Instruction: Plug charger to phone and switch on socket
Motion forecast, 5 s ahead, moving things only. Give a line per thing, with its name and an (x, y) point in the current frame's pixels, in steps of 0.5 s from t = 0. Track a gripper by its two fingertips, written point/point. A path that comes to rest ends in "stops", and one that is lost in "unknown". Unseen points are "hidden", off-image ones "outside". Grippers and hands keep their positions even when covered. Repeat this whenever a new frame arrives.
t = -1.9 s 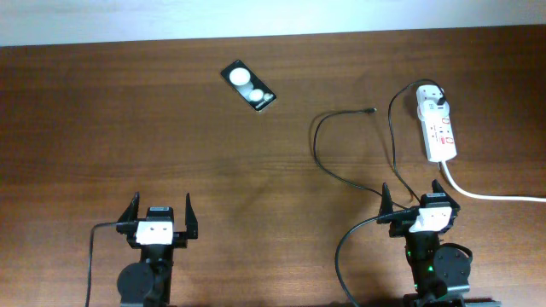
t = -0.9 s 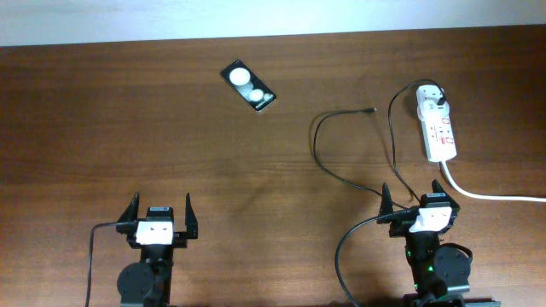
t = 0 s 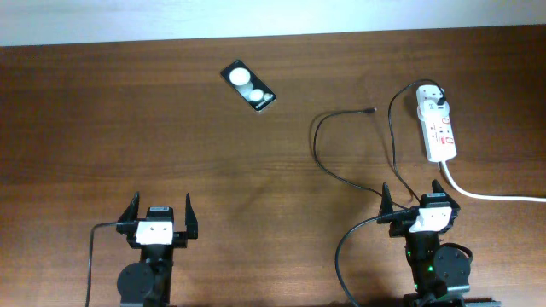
robot's left gripper: (139, 195)/(186, 195) (139, 195)/(186, 195) (139, 194)/(186, 195) (136, 188)/(185, 189) (141, 188)/(189, 189) (143, 182)/(190, 184) (150, 161)/(195, 164) (154, 152)/(199, 156) (161, 141)/(205, 147) (164, 116)/(208, 124) (156, 95)/(201, 96)

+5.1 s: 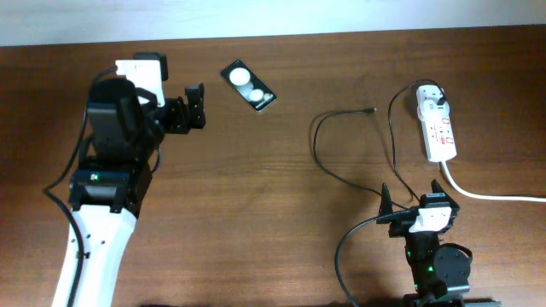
robot's left gripper: (153, 87)/(200, 87) (182, 45)/(230, 49) (186, 20)/(234, 20) (208, 28)/(250, 15) (225, 59)/(260, 47) (236, 83)/(267, 71) (232, 96)/(261, 79) (233, 97)/(262, 80) (236, 101)/(264, 87) (237, 119)/(263, 108) (227, 105)/(260, 96)

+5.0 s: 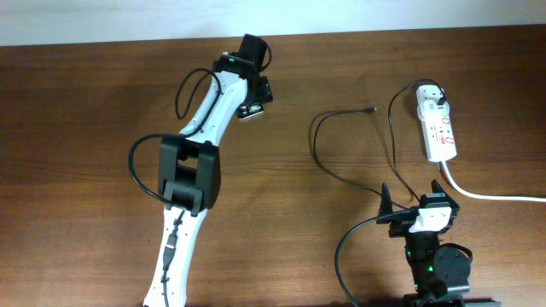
black smartphone: (243, 92) (242, 92) (242, 104) (241, 115) (241, 125) stops
robot's left gripper: (227, 105)/(260, 96) (224, 95)/(256, 84) (225, 95)/(253, 86) (221, 116)/(247, 109) (229, 128)/(258, 122) (205, 84)/(243, 75) (196, 53)/(246, 45) (192, 9)/outside (142, 32)/(186, 23) (221, 100)/(260, 98) (216, 121)/(251, 115)

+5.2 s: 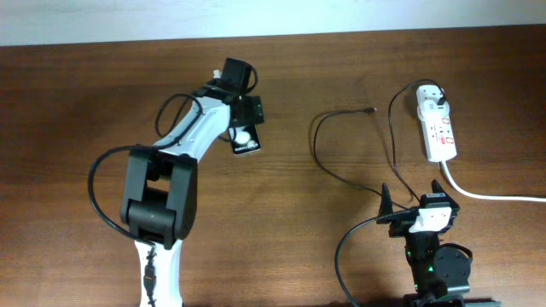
black smartphone: (241, 125) (241, 125) (241, 137) (241, 147) (241, 139) (240, 125) (235, 107) (244, 113) (269, 128) (285, 128) (289, 125)
robot's left gripper: (219, 120)/(254, 114) (224, 126)/(259, 120) (227, 135)/(253, 131) (225, 149)/(260, 143) (229, 152)/(255, 148) (226, 126)/(254, 122) (216, 107)/(248, 101) (229, 115)/(261, 108) (255, 142)/(283, 133) (278, 133)/(300, 114) (279, 133)/(301, 114)

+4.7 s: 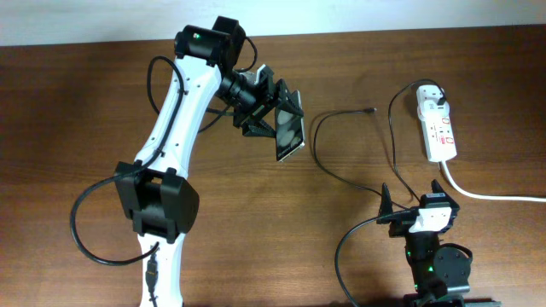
black smartphone: (289, 125) (289, 125) (289, 123) (286, 121) (284, 116) (284, 115) (293, 117) (293, 117) (290, 117) (284, 126) (276, 141)
robot's left gripper: (279, 133)/(301, 114) (279, 133)/(301, 114) (279, 132)/(301, 113) (277, 127)/(299, 109) (273, 122)/(296, 106) (273, 120)/(296, 105) (278, 120)/(302, 106) (283, 121)/(307, 107) (279, 120)/(303, 106) (182, 110)/(206, 90) (131, 171)/(178, 161)
robot's right gripper: (386, 184)/(432, 181) (386, 184)/(432, 181) (378, 182)/(398, 188) (364, 188)/(383, 193) (292, 167)/(320, 165) (278, 128)/(291, 131) (289, 120)/(298, 127) (295, 124)/(298, 127) (296, 127)/(297, 128) (292, 136)/(292, 136) (279, 157)/(279, 157)

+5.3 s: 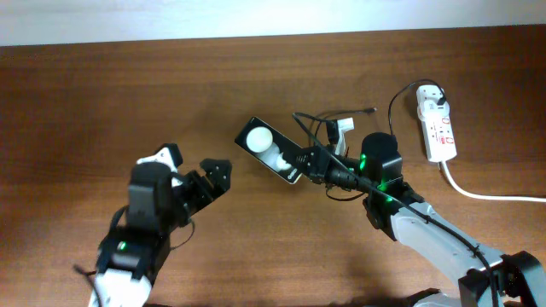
black smartphone: (270, 150) (269, 151) (268, 152) (266, 151) (248, 153) (227, 160) (232, 167) stops
robot's left gripper: (197, 183)/(226, 164) (261, 163)/(268, 138) (265, 153)/(265, 139) (265, 149)/(265, 145) (262, 148)/(262, 148) (228, 157)/(228, 156) (232, 165)/(232, 164) stops
robot's right gripper: (286, 156)/(286, 156) (286, 159)/(286, 159) (275, 159)/(275, 160) (274, 157)/(274, 157) (267, 159)/(268, 171) (283, 162)/(296, 169) (354, 107)/(375, 121) (348, 107)/(363, 119) (346, 104)/(359, 115) (319, 126)/(319, 127) (290, 146)/(318, 142)

